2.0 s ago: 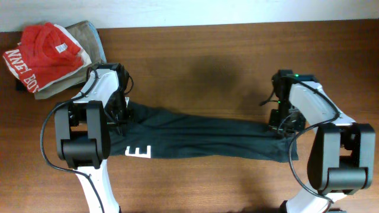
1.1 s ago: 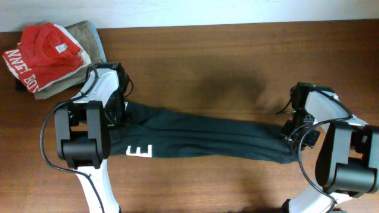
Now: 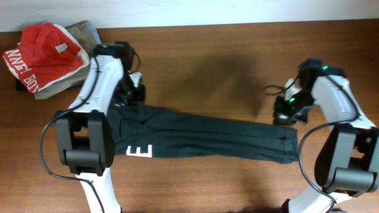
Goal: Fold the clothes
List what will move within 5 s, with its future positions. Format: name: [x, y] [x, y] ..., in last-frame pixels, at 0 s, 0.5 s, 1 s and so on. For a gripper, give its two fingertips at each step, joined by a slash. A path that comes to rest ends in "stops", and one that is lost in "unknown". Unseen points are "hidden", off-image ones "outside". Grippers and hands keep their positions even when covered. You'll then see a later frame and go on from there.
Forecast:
dark green T-shirt with white lettering: [186, 135] [185, 135] [171, 134] [162, 133] [161, 133] [165, 133] [184, 132] [181, 129] [175, 129] stops
robot's left gripper: [138, 113]/[138, 113] [146, 134]/[146, 134] [128, 133]/[128, 133] [93, 114]/[104, 106] [85, 117]/[109, 102] stops
robot's right gripper: [273, 124]/[273, 124] [262, 143]/[262, 143] [275, 135]/[275, 135] [284, 105]/[309, 117] [259, 134]/[280, 145] [255, 146]/[256, 146] [297, 130]/[297, 130] [254, 119]/[254, 119] [217, 122]/[218, 122] [205, 129]/[216, 130] [230, 117]/[233, 117]

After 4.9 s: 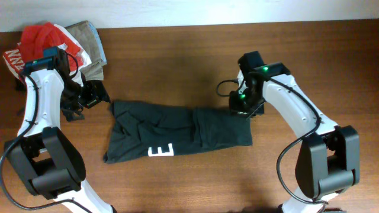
robot's left gripper: [86, 117]/[110, 102] [86, 117]/[110, 102] [86, 117]/[110, 102] [86, 117]/[111, 102] [86, 117]/[111, 102] [88, 121]/[112, 106] [88, 121]/[112, 106] [88, 120]/[112, 105] [88, 119]/[112, 104] [88, 118]/[112, 105] [107, 134]/[127, 122]
robot's right gripper: [233, 115]/[237, 115] [229, 121]/[233, 122] [227, 96]/[234, 98] [190, 111]/[196, 113] [194, 96]/[204, 97] [193, 140]/[202, 142] [207, 120]/[219, 124] [223, 138]/[231, 141] [249, 104]/[268, 112] [302, 101]/[325, 116] [302, 102]/[325, 116]

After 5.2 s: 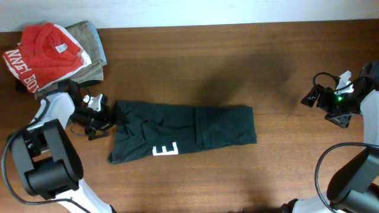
dark green T-shirt with white lettering: [178, 129] [174, 128] [169, 127] [169, 126] [175, 126] [181, 126] [187, 125] [191, 125] stops
robot's left gripper: [110, 135]/[130, 123] [130, 130]/[144, 121] [142, 128]/[143, 128] [107, 107]/[107, 107] [146, 102]/[147, 102] [186, 111]/[186, 111] [197, 114]/[200, 115] [205, 117]/[218, 120] [210, 110]/[226, 116] [170, 102]/[191, 105] [184, 118]/[194, 119]

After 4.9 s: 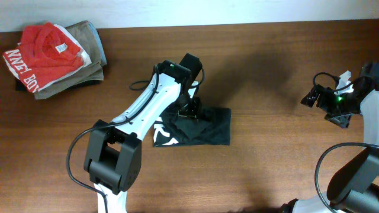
dark green T-shirt with white lettering: [191, 124] [192, 125] [194, 126] [196, 126] [196, 126] [198, 125] [202, 122] stops
robot's left gripper: [179, 117]/[196, 120] [209, 131]/[210, 131] [224, 132]/[242, 141] [198, 108]/[218, 113] [205, 121]/[219, 125] [217, 120]/[217, 120] [228, 112]/[230, 113] [220, 110]/[222, 111] [224, 109]/[224, 109] [234, 110]/[234, 110] [221, 125]/[224, 127]

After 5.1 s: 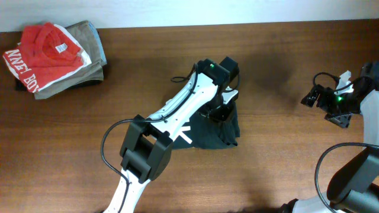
dark green T-shirt with white lettering: [203, 122] [205, 121] [205, 120] [205, 120] [208, 118] [211, 117] [207, 110] [173, 83] [139, 59] [108, 52] [76, 45]
robot's left gripper: [219, 125]/[222, 126] [229, 123]/[234, 125] [231, 110]/[252, 118] [152, 77]/[180, 75] [158, 117]/[182, 114] [174, 131]/[194, 124] [186, 117]/[196, 114] [168, 93]/[169, 92] [120, 44]/[122, 44] [81, 27]/[82, 27] [49, 32]/[51, 31]

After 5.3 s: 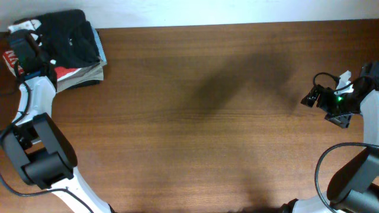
dark green T-shirt with white lettering: [57, 41] [54, 44] [53, 46] stops
robot's left gripper: [36, 43]/[37, 42] [3, 59]/[26, 47] [27, 40]/[29, 40] [23, 40]/[31, 37] [12, 9]/outside [38, 41]/[61, 26] stops
robot's right gripper: [302, 102]/[325, 117] [302, 102]/[325, 117] [302, 102]/[325, 117] [302, 102]/[325, 117] [302, 102]/[325, 117] [295, 91]/[311, 109] [291, 121]/[323, 119] [284, 164]/[322, 156] [259, 149]/[291, 130] [258, 130]/[288, 120] [265, 127]/[294, 124]

